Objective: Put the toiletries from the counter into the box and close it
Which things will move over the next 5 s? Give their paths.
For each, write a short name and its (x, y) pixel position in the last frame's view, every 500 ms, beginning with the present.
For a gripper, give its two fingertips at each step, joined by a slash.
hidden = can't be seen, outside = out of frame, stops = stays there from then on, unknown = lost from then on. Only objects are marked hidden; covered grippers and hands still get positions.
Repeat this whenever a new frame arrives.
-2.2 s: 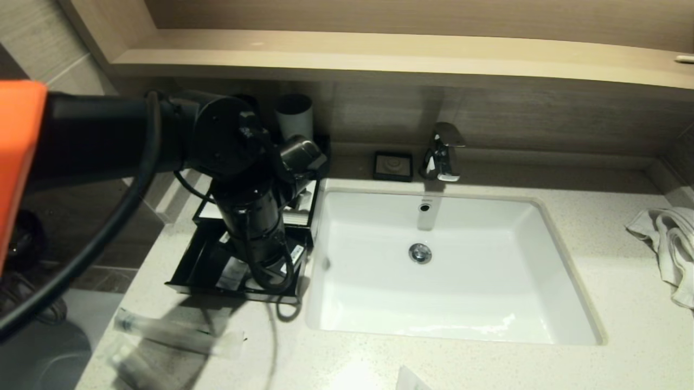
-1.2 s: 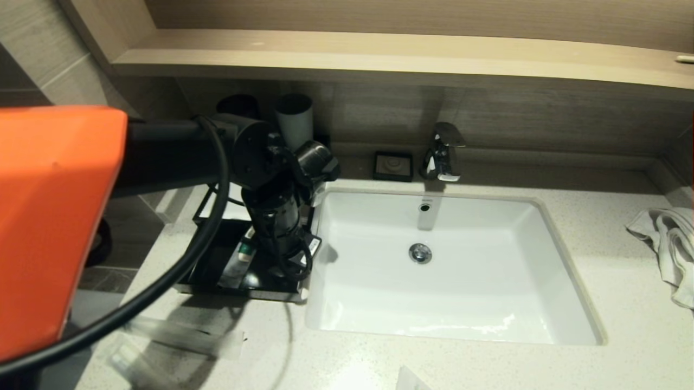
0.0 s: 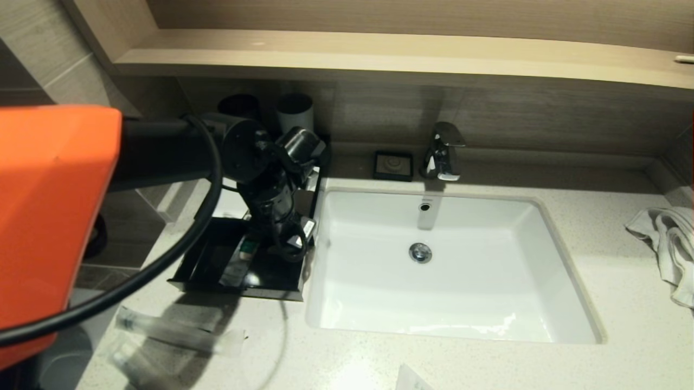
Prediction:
robot's left gripper: (285, 235)/(286, 236) (274, 228)/(296, 238) (267, 221)/(295, 234) (264, 203)/(294, 217) (248, 197)/(293, 216) (240, 188)/(292, 208) (238, 180)/(285, 195) (251, 192)/(253, 193) (247, 222)/(249, 223) (278, 263)/(280, 264) (295, 307)/(297, 308)

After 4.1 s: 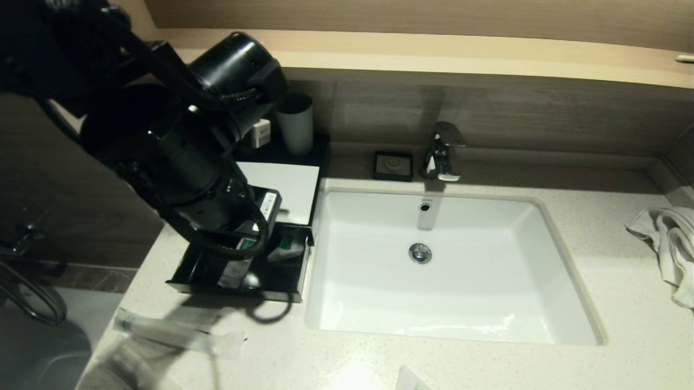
robot's left gripper: (249, 227)/(250, 228) (281, 272)/(283, 273) (304, 306)/(306, 308) (379, 319)/(381, 320) (401, 359)/(403, 361) (402, 389)/outside outside outside outside outside (391, 389)/outside

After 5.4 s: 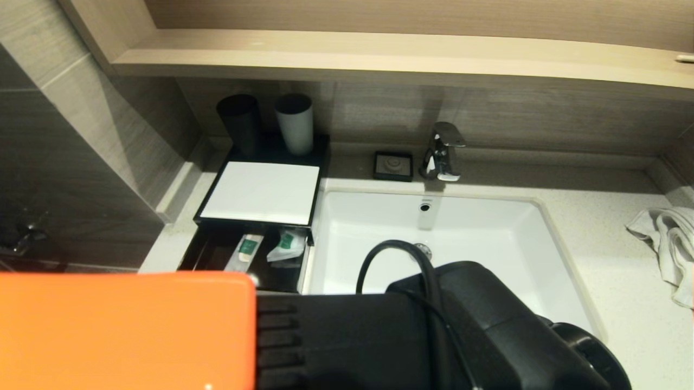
robot's left gripper: outside (384, 389)/outside outside outside (386, 389)/outside outside (388, 389)/outside outside outside outside outside

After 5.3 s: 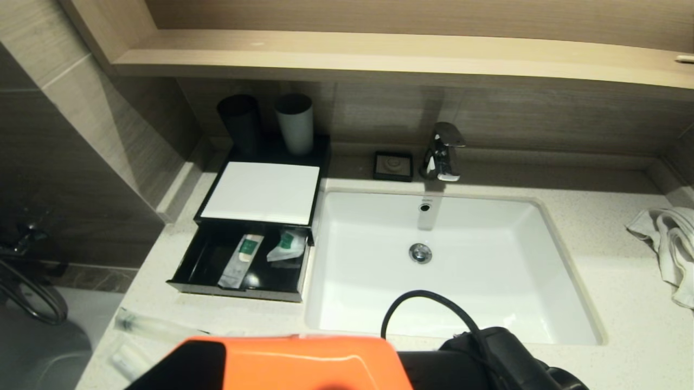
robot's left gripper: outside outside (389, 381)/(390, 382) (383, 373)/(385, 374) (385, 363)/(386, 364) (382, 351)/(384, 352) (378, 340)/(380, 341) (369, 319)/(370, 320) (360, 296)/(361, 297) (353, 278)/(354, 279) (334, 256)/(336, 257)

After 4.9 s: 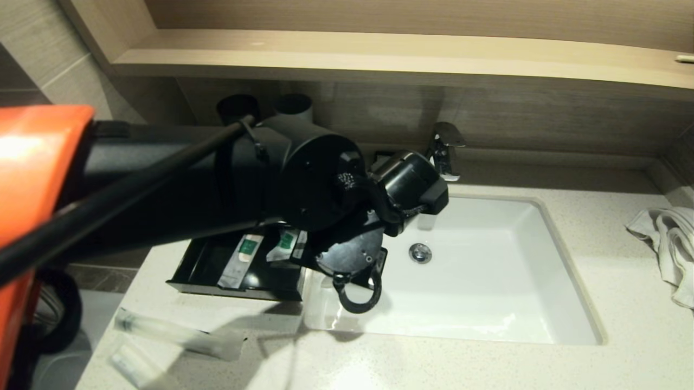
small white sachet with green label: hidden hidden (272, 259) (271, 262) (271, 269) (276, 273) (284, 273) (288, 270) (289, 266) (290, 262) (291, 257)
robot's left gripper: (338, 259)/(340, 260) (307, 243)/(308, 243) (278, 235)/(279, 236) (274, 243)/(276, 243) (273, 250)/(274, 251) (273, 263)/(275, 264) (279, 266)/(280, 267) (286, 258)/(287, 259) (285, 256)/(287, 257) (288, 253)/(289, 253) (289, 251)/(290, 251)

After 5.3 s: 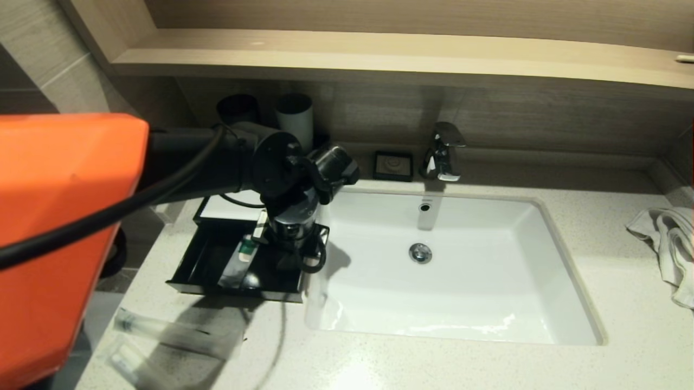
robot's left gripper: (292, 246)/(293, 246) (292, 243)/(294, 243) (275, 235)/(302, 243) (255, 224)/(303, 238) (226, 213)/(286, 228) (214, 221)/(249, 229) (193, 256)/(195, 256) (153, 320)/(155, 320) (140, 359)/(142, 359) (129, 382)/(132, 382) (111, 371)/(114, 371)

